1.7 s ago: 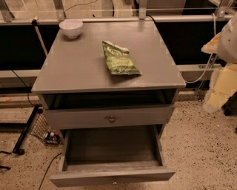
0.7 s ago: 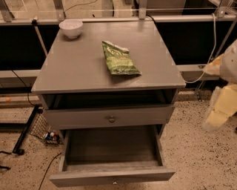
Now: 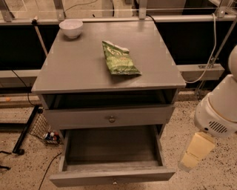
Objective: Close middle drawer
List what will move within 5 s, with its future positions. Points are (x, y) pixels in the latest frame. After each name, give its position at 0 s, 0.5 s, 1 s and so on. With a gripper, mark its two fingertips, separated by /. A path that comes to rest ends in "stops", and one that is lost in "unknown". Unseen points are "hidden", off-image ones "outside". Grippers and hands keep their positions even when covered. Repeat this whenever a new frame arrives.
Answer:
robot gripper: (191, 116)/(183, 168) (193, 122)/(182, 169) (191, 132)/(178, 173) (188, 141)/(173, 176) (185, 146)/(169, 178) (180, 157)/(165, 185) (174, 172)/(158, 189) (169, 180)/(153, 189) (168, 181)/(152, 189) (167, 180)/(151, 189) (166, 180)/(150, 189)

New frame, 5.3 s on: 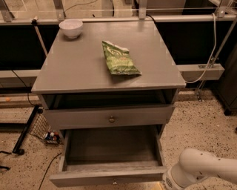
gray wooden drawer: (112, 156) (112, 156) (112, 156) (112, 156) (112, 155) (112, 152) (112, 148) (112, 144) (112, 142) (112, 137) (111, 134)
robot gripper: (164, 180)/(151, 189) (162, 179)/(152, 189) (161, 178)/(152, 189) (160, 178)/(152, 188) (157, 176)/(152, 182) (153, 172)/(150, 176) (149, 167)/(147, 170) (146, 163)/(145, 166) (145, 161)/(144, 164) (143, 154)/(143, 157) (142, 149)/(142, 152)

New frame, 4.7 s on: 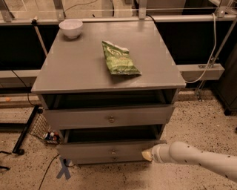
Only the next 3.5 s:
gray wooden drawer: (111, 135) (111, 133) (111, 131) (111, 130) stops
robot gripper: (142, 152)/(143, 154) (142, 148)/(142, 150) (142, 144)/(142, 146) (141, 140)/(142, 143) (141, 138)/(141, 140) (142, 141)/(142, 143) (144, 144)/(144, 146) (144, 145)/(145, 148)

